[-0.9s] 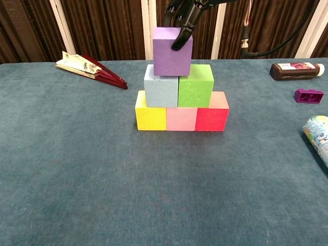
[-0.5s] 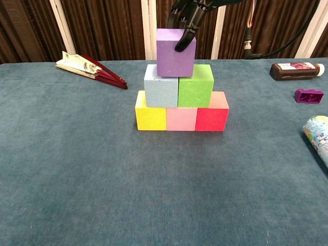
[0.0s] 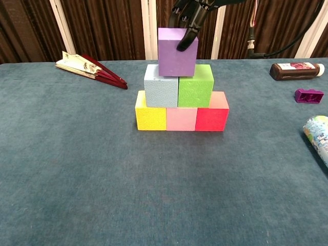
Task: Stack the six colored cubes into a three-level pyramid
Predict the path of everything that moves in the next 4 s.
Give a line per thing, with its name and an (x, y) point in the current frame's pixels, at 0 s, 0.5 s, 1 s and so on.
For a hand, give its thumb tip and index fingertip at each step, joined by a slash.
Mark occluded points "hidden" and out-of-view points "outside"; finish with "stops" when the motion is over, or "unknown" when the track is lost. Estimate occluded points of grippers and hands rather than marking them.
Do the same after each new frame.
black robot hand: (180, 49)/(172, 34) (183, 51)/(174, 36) (184, 53)/(175, 37) (184, 51)/(173, 34) (184, 48)/(170, 26) (193, 29)/(178, 11) (209, 4)/(194, 0) outside outside

